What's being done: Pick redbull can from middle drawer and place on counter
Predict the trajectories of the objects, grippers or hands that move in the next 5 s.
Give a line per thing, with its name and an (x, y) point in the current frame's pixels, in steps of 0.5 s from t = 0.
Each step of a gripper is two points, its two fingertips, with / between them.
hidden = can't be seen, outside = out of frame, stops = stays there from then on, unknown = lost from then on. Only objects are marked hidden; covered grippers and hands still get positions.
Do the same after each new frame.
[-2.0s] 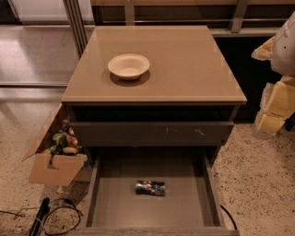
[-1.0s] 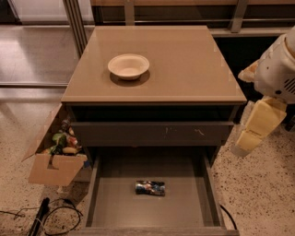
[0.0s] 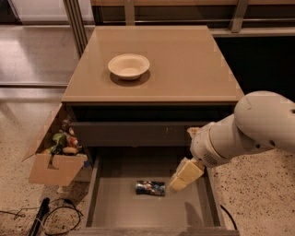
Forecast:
white gripper with yellow fingers: (188, 130)/(172, 190) (183, 134)/(167, 193) (178, 140)/(164, 195) (176, 143)/(163, 195) (174, 146)/(162, 197) (169, 152)/(159, 202) (161, 162)/(153, 211) (153, 169)/(146, 216) (149, 171)/(142, 216) (148, 171)/(141, 215) (152, 171)/(144, 214)

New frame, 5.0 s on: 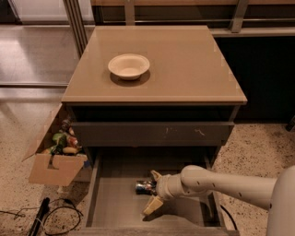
blue and silver Red Bull can: (150, 188) (150, 189) (147, 191) (147, 192) (147, 193) (148, 191) (150, 188) (161, 177) (172, 165) (180, 157) (181, 146)
white gripper with yellow fingers: (152, 171)/(144, 214) (152, 174)/(145, 211) (148, 181)/(142, 203) (147, 183)/(142, 201) (146, 184)/(142, 199) (147, 183)/(143, 198) (151, 180)/(146, 195) (160, 167)/(156, 182) (171, 156)/(168, 171) (180, 148)/(177, 164) (181, 136)/(178, 153)

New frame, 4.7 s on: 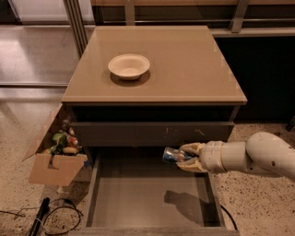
blue and silver Red Bull can: (180, 157) (182, 140) (184, 126) (186, 113) (186, 95) (186, 81) (182, 75) (178, 74) (178, 75) stops
white gripper with yellow fingers: (180, 148)/(177, 164) (182, 130)/(179, 147) (184, 116)/(181, 134) (186, 102)/(183, 121) (186, 83)/(182, 103) (185, 68)/(181, 87) (181, 62)/(178, 79) (177, 61)/(174, 78) (177, 62)/(174, 79) (177, 62)/(174, 81) (177, 62)/(173, 83)

